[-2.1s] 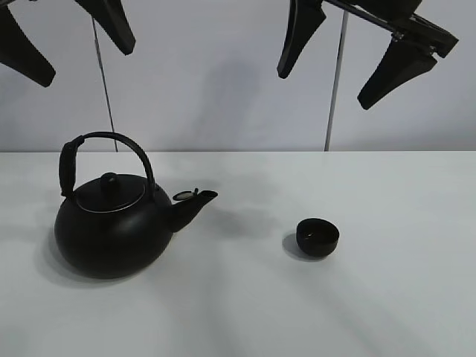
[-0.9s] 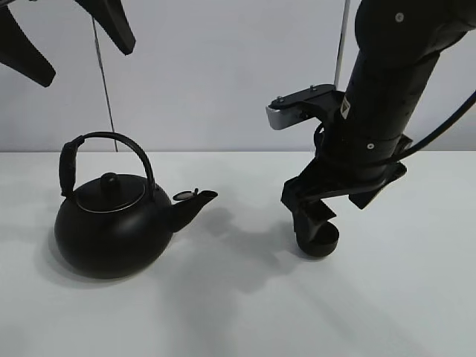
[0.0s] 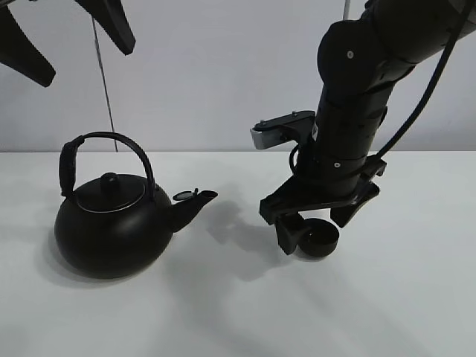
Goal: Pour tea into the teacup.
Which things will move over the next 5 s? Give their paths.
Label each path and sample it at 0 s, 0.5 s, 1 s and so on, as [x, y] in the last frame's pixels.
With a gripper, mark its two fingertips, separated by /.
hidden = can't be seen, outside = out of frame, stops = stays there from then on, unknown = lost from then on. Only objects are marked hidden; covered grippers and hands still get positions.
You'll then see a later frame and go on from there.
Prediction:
small black teacup: [318, 237] [317, 238] [313, 225] [286, 192] [264, 217] [254, 232] [252, 230] [250, 227] [247, 227] [247, 234] [247, 234]
right gripper: [288, 253]/[339, 226] [294, 262]/[333, 240] [296, 246]/[330, 228] [268, 213]/[303, 197] [247, 239]/[280, 220] [238, 255]/[271, 234] [236, 253]/[268, 232] [234, 250]/[266, 230] [231, 250]/[264, 230] [231, 256]/[264, 237] [230, 261]/[278, 234]

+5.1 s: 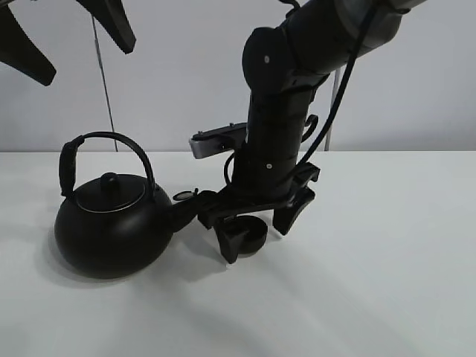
left gripper: [50, 82]/[130, 51] [50, 82]/[130, 51] [50, 82]/[130, 51] [50, 82]/[130, 51] [50, 82]/[130, 51] [48, 91]/[95, 70] [46, 102]/[53, 93] [60, 130]/[63, 123] [78, 162]/[83, 153] [83, 168]/[91, 159] [83, 171]/[93, 161]
right gripper: [230, 262]/[281, 234] [268, 147]/[333, 143] [300, 74]/[375, 93] [301, 77]/[377, 96] [301, 80]/[376, 99] [294, 62]/[366, 82] [285, 40]/[354, 62] [283, 31]/[350, 54] [281, 26]/[347, 49] stops

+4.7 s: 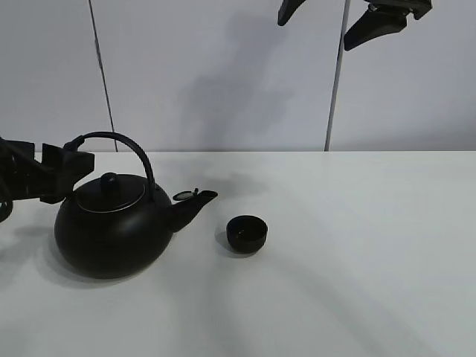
black teapot: [119, 216] [119, 216] [119, 216] [119, 216] [113, 216] [110, 213] [122, 202] [149, 187] [160, 184] [163, 191] [163, 192]
left gripper: [83, 170]/[93, 160] [83, 173]/[93, 162] [86, 173]/[98, 159] [93, 190]/[104, 168] [88, 191]/[93, 165] [87, 187]/[89, 159] [103, 173]/[106, 147] [132, 156]/[135, 132] [147, 154]/[149, 130] [154, 160]/[156, 134] [156, 161]/[159, 134]

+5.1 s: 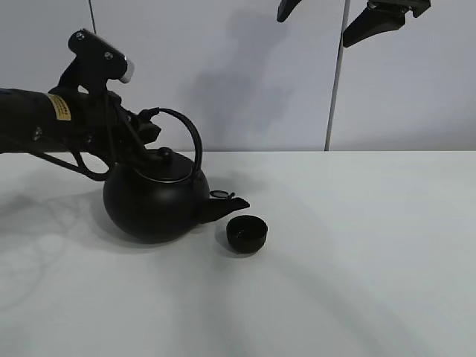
black teapot: [162, 192] [163, 190] [163, 189] [163, 188] [164, 188] [165, 187] [167, 187] [168, 186] [140, 189] [110, 192] [101, 215]
left gripper: [156, 161]/[159, 133] [158, 162]/[161, 131] [160, 163]/[163, 130] [161, 163]/[165, 129] [163, 164]/[166, 128] [164, 163]/[166, 128] [164, 160]/[166, 127] [164, 156]/[166, 126] [133, 159]/[129, 130] [100, 163]/[90, 134] [89, 188]/[77, 159]

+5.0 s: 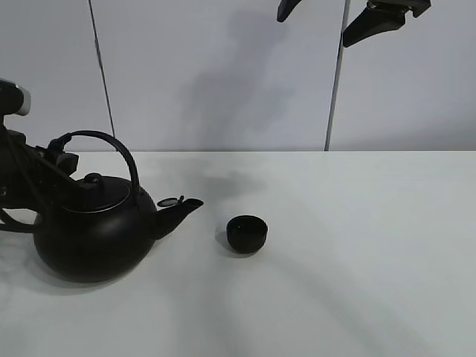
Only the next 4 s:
left gripper: [89, 190]/[77, 162] [92, 187]/[80, 161] [95, 183]/[88, 157] [71, 163]/[78, 148] [67, 116]/[71, 107] [61, 82]/[102, 72] [54, 54]/[136, 42] [59, 57]/[141, 43] [64, 59]/[146, 44]
right gripper: [280, 21]/[345, 45] [280, 21]/[345, 45] [280, 20]/[345, 44] [280, 19]/[345, 44] [280, 19]/[345, 44] [277, 36]/[345, 64] [275, 56]/[346, 87] [275, 66]/[348, 96] [276, 76]/[349, 105]

